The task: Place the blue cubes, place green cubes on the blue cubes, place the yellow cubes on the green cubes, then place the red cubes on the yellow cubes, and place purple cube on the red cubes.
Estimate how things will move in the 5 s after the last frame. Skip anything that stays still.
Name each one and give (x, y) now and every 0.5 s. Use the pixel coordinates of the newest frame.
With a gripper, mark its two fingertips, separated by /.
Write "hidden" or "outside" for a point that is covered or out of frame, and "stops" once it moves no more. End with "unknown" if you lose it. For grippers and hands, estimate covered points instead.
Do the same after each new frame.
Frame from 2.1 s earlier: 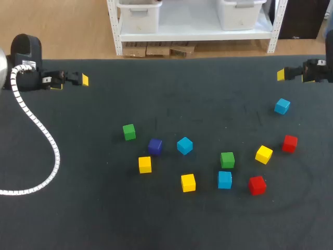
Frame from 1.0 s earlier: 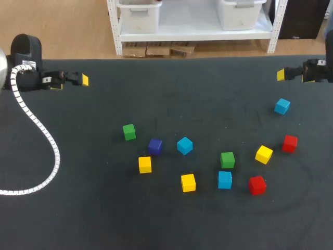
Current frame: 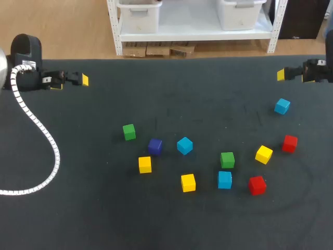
robot's right gripper: (280, 78)/(303, 80) (280, 78)/(303, 80) (280, 78)/(303, 80) (278, 75)/(302, 75) (287, 83)/(311, 72) (287, 95)/(309, 82) (290, 103)/(310, 91) (288, 105)/(305, 91) (286, 109)/(301, 94) (285, 114)/(298, 99) (283, 114)/(295, 99)

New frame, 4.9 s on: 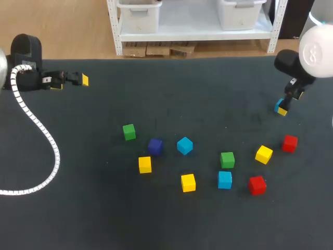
blue cube: (282, 106) (282, 106) (279, 103) (271, 81) (257, 87) (247, 97) (239, 110) (233, 116) (229, 120) (226, 121) (225, 120)
robot's right gripper: (283, 114)/(296, 99) (284, 110)/(291, 102) (282, 104)/(286, 100) (274, 83)/(277, 77) (260, 83)/(260, 76) (254, 98)/(253, 91) (243, 110)/(241, 103) (237, 117)/(235, 111) (233, 121)/(232, 114) (231, 121)/(229, 115) (229, 120)/(227, 114)

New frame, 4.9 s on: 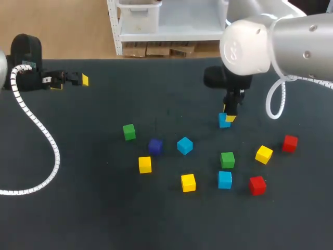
robot's right gripper: (229, 120)/(228, 114) (229, 121)/(227, 114) (227, 121)/(222, 103) (225, 115)/(216, 95) (223, 127)/(210, 105) (217, 141)/(202, 118) (215, 142)/(201, 119) (217, 143)/(203, 120) (201, 145)/(182, 125) (190, 146)/(172, 128) (194, 146)/(177, 129)

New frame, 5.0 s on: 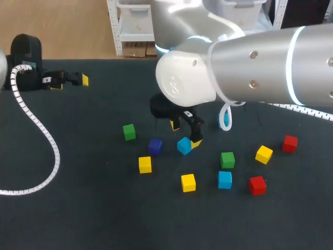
blue cube: (185, 146) (185, 142) (186, 139) (188, 135) (195, 128) (202, 122) (206, 120) (208, 120) stops
robot's right gripper: (194, 146)/(177, 129) (188, 144)/(180, 136) (188, 143)/(182, 137) (196, 134)/(192, 128) (205, 125)/(203, 118) (208, 122)/(207, 115) (213, 123)/(213, 117) (216, 124)/(216, 118) (215, 123)/(215, 117) (214, 123)/(214, 117) (212, 125)/(212, 115)

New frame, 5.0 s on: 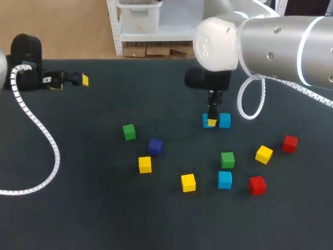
robot's right gripper: (212, 125)/(212, 115) (207, 125)/(206, 108) (206, 126)/(206, 112) (206, 123)/(206, 115) (208, 123)/(208, 116) stops

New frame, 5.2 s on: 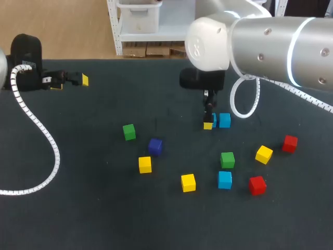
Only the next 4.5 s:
blue cube: (225, 180) (225, 180) (225, 180) (225, 180) (225, 180) (225, 180) (225, 180) (224, 179) (222, 177) (221, 174)
robot's right gripper: (208, 128)/(209, 113) (208, 121)/(207, 103) (214, 127)/(211, 108) (219, 148)/(217, 126) (226, 162)/(221, 134) (224, 178)/(221, 148) (226, 192)/(223, 163) (226, 196)/(225, 168) (225, 189)/(224, 175) (223, 184)/(223, 174)

